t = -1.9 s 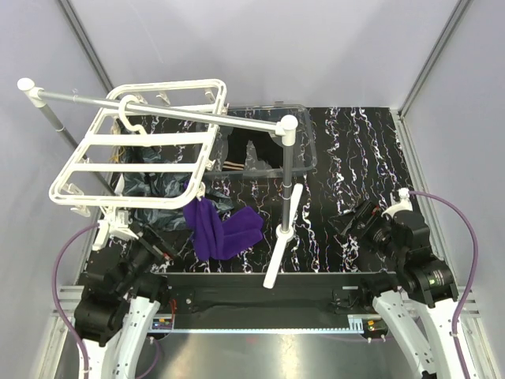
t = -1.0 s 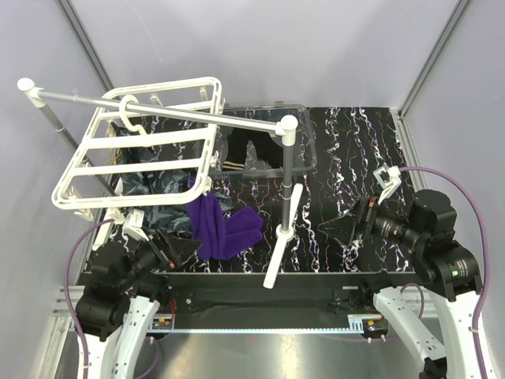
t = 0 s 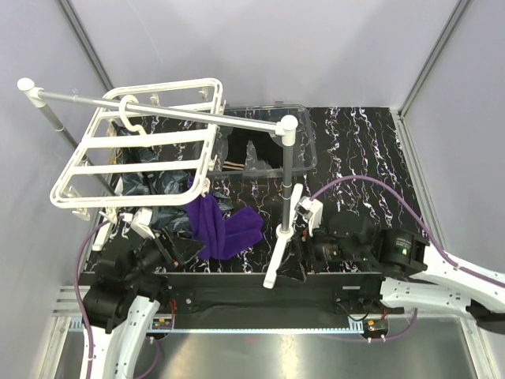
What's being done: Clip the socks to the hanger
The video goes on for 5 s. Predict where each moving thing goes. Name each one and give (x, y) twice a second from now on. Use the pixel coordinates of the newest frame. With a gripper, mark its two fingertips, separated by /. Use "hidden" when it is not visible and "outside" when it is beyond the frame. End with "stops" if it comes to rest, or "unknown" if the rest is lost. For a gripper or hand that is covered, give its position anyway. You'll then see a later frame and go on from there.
white clip hanger: (141, 145) (141, 145) (140, 145) (138, 146) (132, 147) stops
purple sock: (221, 228) (221, 228) (219, 227) (204, 229) (193, 244) (191, 247) (195, 245) (195, 245) (191, 248) (194, 248) (200, 244)
robot's left gripper: (192, 245)/(203, 243) (193, 246)/(200, 247) (180, 254)/(187, 256) (159, 259)/(166, 259) (171, 254)/(177, 251) (171, 250)/(176, 247) (169, 253)/(172, 254) (138, 275)/(141, 282) (150, 236)/(155, 242) (157, 211)/(160, 213) (160, 216)/(166, 218)
robot's right gripper: (277, 270)/(289, 257) (231, 253)/(243, 238) (200, 227)/(213, 214) (177, 225)/(178, 224) (169, 236)/(177, 228) (195, 233)/(208, 221) (198, 231)/(206, 220) (159, 245)/(162, 241) (183, 254)/(194, 235) (202, 209)/(218, 193) (204, 196)/(216, 183)

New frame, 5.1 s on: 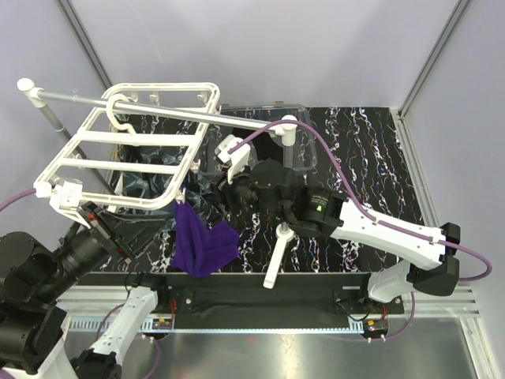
white clip hanger: (133, 147) (130, 147) (129, 144) (126, 141) (127, 142) (125, 140) (126, 138) (126, 138) (125, 140) (124, 140) (129, 142)
purple sock: (200, 244) (197, 246) (190, 251) (189, 253) (188, 253) (190, 252) stops
robot's left gripper: (159, 216)/(165, 219) (140, 211)/(149, 218) (168, 195)/(174, 197) (161, 195)/(168, 196) (158, 196)/(165, 197) (154, 197)/(162, 199) (156, 198)/(164, 200) (156, 198)/(164, 201) (155, 199)/(163, 201) (156, 199)/(164, 201) (156, 193)/(163, 197)
robot's right gripper: (203, 195)/(214, 183) (164, 209)/(171, 199) (170, 220)/(181, 208) (193, 211)/(203, 196) (176, 207)/(189, 183) (162, 205)/(173, 180) (166, 190)/(176, 170) (161, 194)/(170, 175) (163, 191)/(169, 178) (169, 189)/(171, 184) (173, 185)/(176, 180)

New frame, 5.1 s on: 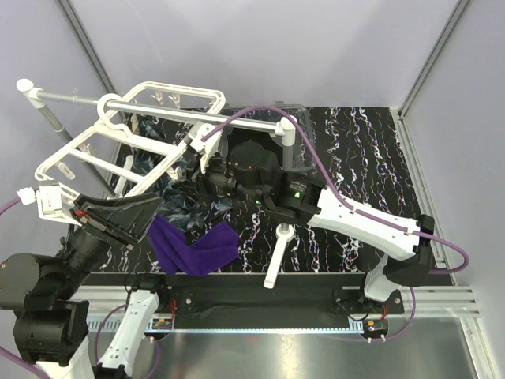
white clip hanger: (130, 142) (136, 135) (141, 131) (144, 129) (144, 125) (142, 125) (142, 124) (142, 121) (144, 122) (148, 121) (155, 116)
dark grey patterned sock: (170, 180) (169, 176) (170, 171) (171, 166) (170, 162) (169, 160) (169, 159) (169, 158) (169, 157) (171, 157) (174, 155)
robot's left gripper: (155, 192)/(161, 195) (163, 187)/(168, 188) (169, 192)/(174, 191) (164, 197)/(171, 193) (163, 192)/(169, 188) (161, 192)/(168, 189) (159, 189)/(169, 187) (160, 185)/(168, 182) (159, 193)/(167, 187) (159, 189)/(166, 183) (159, 185)/(164, 177)
robot's right gripper: (173, 184)/(176, 180) (182, 199)/(185, 195) (179, 201)/(182, 197) (179, 202)/(182, 198) (177, 202)/(180, 198) (175, 201)/(177, 197) (171, 200)/(174, 196) (170, 198)/(173, 194) (173, 198)/(176, 194) (170, 199)/(173, 195) (167, 199)/(170, 195)

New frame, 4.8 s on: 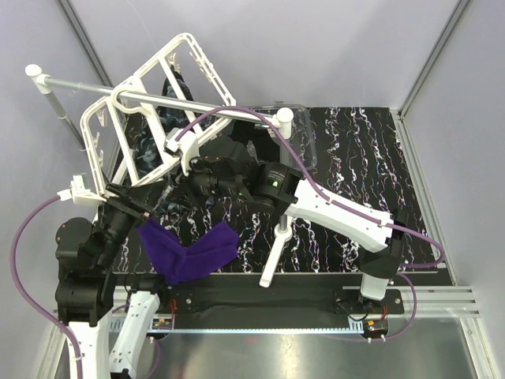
white clip hanger: (155, 115) (155, 116) (151, 117) (150, 118) (150, 120) (150, 121) (151, 123) stops
black sock with tan stripes: (268, 148) (268, 148) (268, 148) (268, 148) (268, 148) (268, 148) (268, 148) (268, 148) (268, 148) (269, 143) (281, 116)
robot's right gripper: (167, 199)/(170, 195) (166, 198)/(168, 194) (168, 213)/(180, 192) (232, 205)/(244, 181) (339, 136)/(356, 136) (324, 116)/(335, 118) (291, 127)/(299, 128) (275, 149)/(286, 150) (281, 149)/(281, 149) (277, 141)/(277, 141) (277, 101)/(277, 101)

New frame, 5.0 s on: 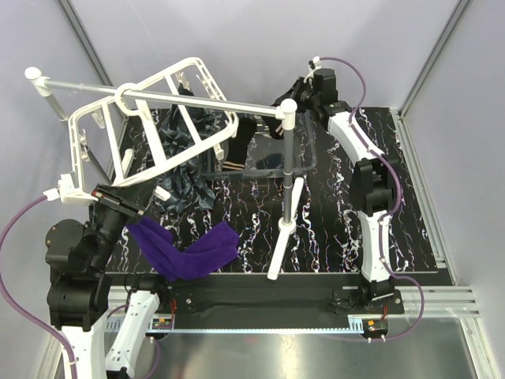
black sock with tan stripes: (282, 114) (269, 145) (268, 149) stops
robot's right gripper: (276, 103)/(276, 103) (267, 133)/(267, 133) (268, 143)/(278, 146) (277, 138)/(288, 146) (276, 154)/(285, 163) (279, 158)/(280, 159) (280, 152)/(280, 152) (274, 137)/(287, 140) (272, 152)/(284, 160) (272, 157)/(284, 161) (279, 162)/(280, 162)

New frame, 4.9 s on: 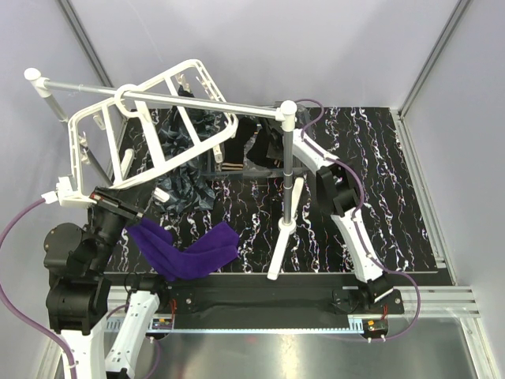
black sock with tan stripes: (265, 149) (269, 147) (295, 120) (333, 132) (313, 193) (277, 261) (226, 251) (197, 238) (184, 231) (179, 224) (176, 221)
robot's right gripper: (276, 161)/(282, 162) (285, 158)/(285, 158) (311, 113)/(311, 113) (346, 111)/(346, 111) (342, 185)/(342, 185) (288, 235)/(288, 235) (224, 233)/(224, 233) (197, 217)/(197, 217) (184, 217)/(184, 217) (178, 208)/(178, 208) (174, 208)/(174, 208)

